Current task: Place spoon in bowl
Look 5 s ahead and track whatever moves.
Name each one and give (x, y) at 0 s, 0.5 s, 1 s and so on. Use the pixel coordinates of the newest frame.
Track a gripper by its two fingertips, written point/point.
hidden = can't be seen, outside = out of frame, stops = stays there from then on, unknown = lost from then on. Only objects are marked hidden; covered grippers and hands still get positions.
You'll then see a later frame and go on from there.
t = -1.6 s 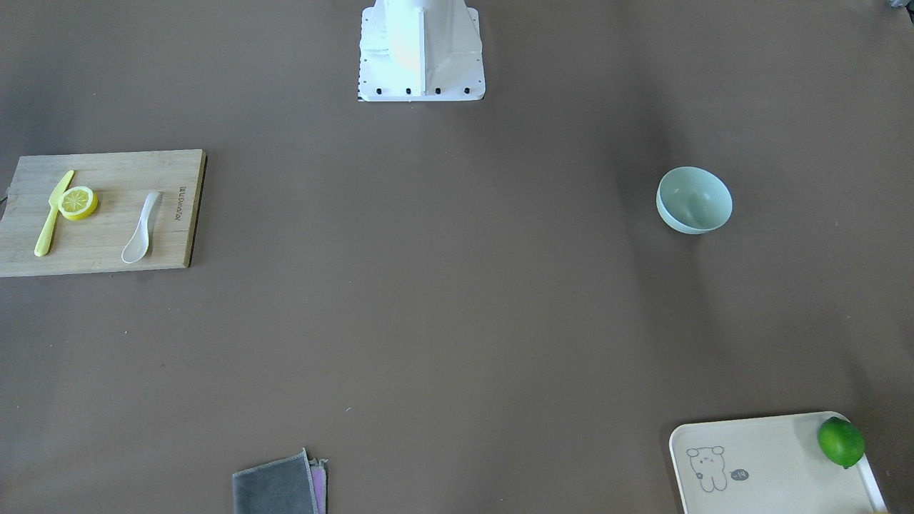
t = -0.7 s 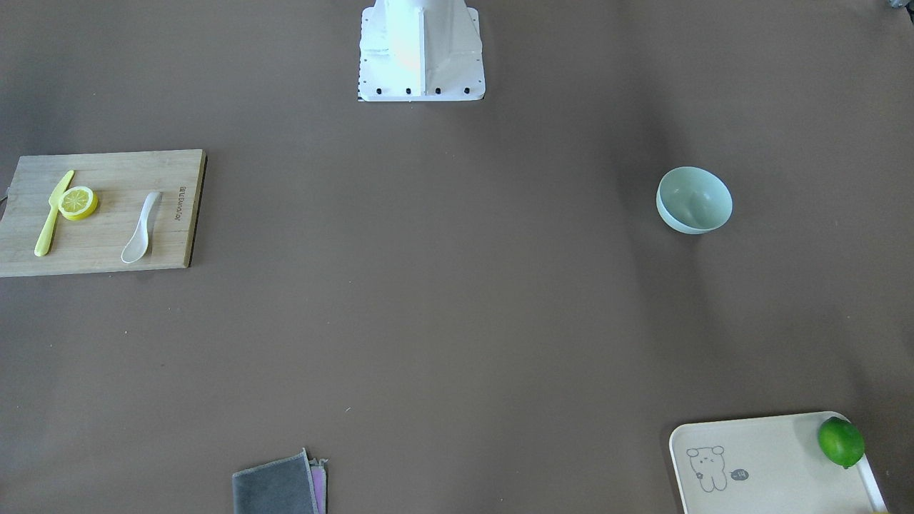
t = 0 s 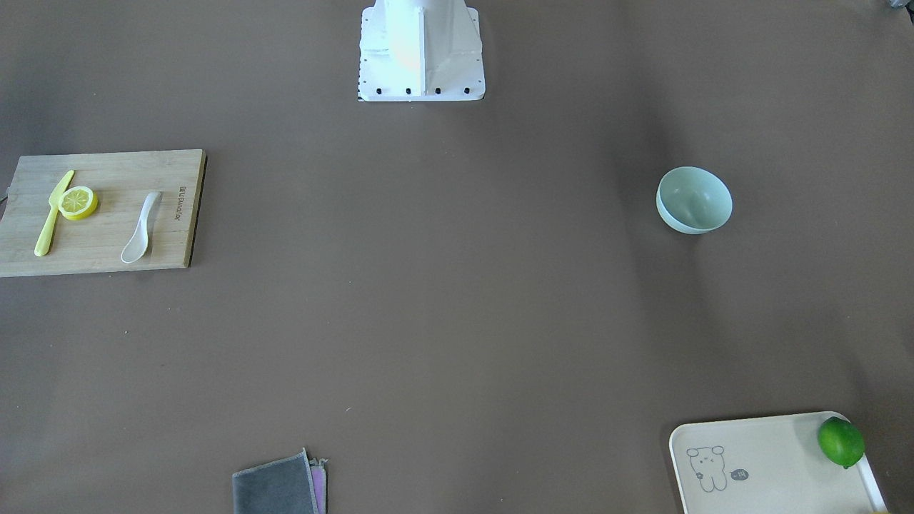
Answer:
pale green bowl: (694, 200) (694, 200) (694, 200) (694, 200) (694, 200) (693, 193) (691, 185) (676, 185) (607, 219) (539, 251) (505, 254)
robot's left gripper: outside outside (883, 217)/(839, 211) (810, 228)/(769, 221) (763, 224)/(724, 218) (746, 211)/(709, 205) (726, 209)/(714, 206) (707, 186)/(706, 186) (668, 218)/(666, 218) (570, 252)/(568, 252) (505, 241)/(503, 241)
robot's right gripper: outside outside outside outside outside outside outside outside (20, 208)/outside (90, 219)/(29, 226) (122, 223)/(64, 226)

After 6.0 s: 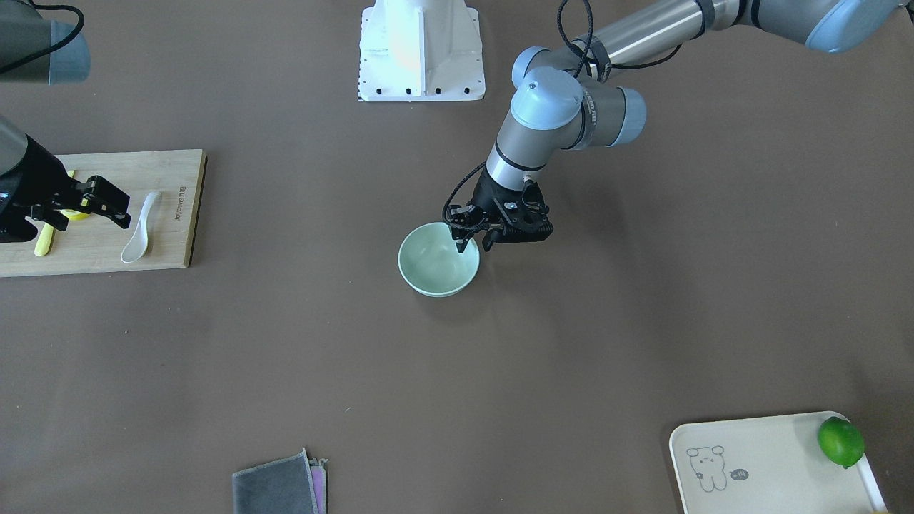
white ceramic spoon: (140, 230) (140, 230) (140, 230) (140, 230) (140, 230) (140, 230) (140, 230) (143, 230) (152, 230) (210, 232) (267, 234)
robot's left gripper: (481, 248)/(463, 249) (506, 237)/(459, 237) (527, 235)/(476, 235) (530, 235)/(479, 234) (531, 235)/(480, 235) (533, 237)/(482, 236) (533, 236)/(482, 236) (534, 237)/(483, 237) (598, 254)/(546, 251) (651, 275)/(597, 275) (721, 276)/(664, 273)
robot's right gripper: (128, 223)/(70, 226) (134, 220)/(77, 222) (144, 214)/(89, 217) (156, 207)/(103, 210) (164, 216)/(114, 220) (166, 218)/(120, 222) (164, 219)/(135, 221) (159, 218)/(150, 219) (165, 214)/(156, 215) (195, 222)/(186, 223) (254, 228)/(245, 230)

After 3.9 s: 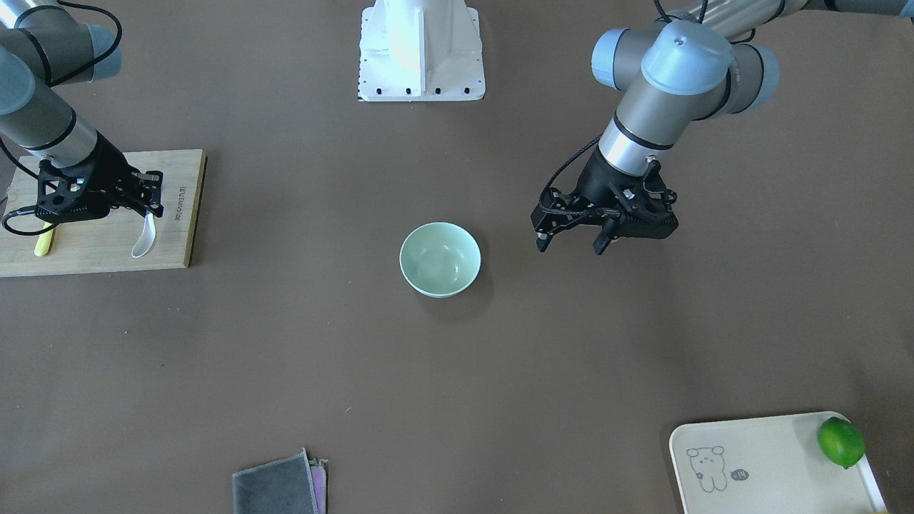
white ceramic spoon: (146, 230) (203, 232) (261, 234) (320, 236) (380, 237) (423, 239) (435, 242) (436, 247) (433, 252) stops
robot's left gripper: (592, 251)/(539, 248) (646, 274)/(592, 273) (711, 276)/(655, 274) (794, 269)/(735, 263) (831, 265)/(770, 260) stops
robot's right gripper: (163, 214)/(154, 215) (190, 221)/(181, 223) (246, 228)/(236, 230) (341, 214)/(331, 216) (411, 217)/(400, 219) (435, 224)/(425, 226) (443, 226)/(433, 227) (430, 226)/(420, 228) (430, 226)/(420, 228) (452, 218)/(416, 224) (426, 192)/(368, 203)

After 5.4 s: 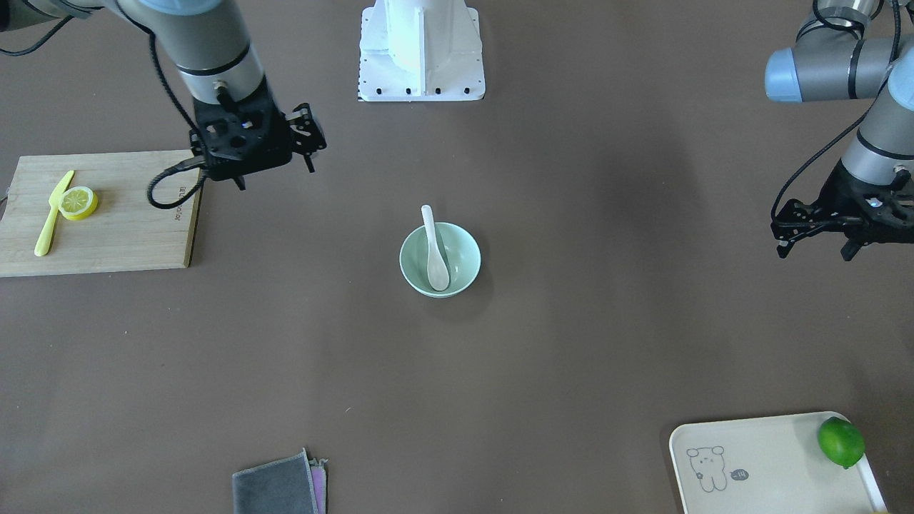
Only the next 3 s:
robot's left gripper: (843, 258)/(783, 255) (903, 235)/(844, 232) outside outside stops
robot's right gripper: (310, 170)/(247, 186) (146, 186)/(73, 198) outside outside outside outside outside

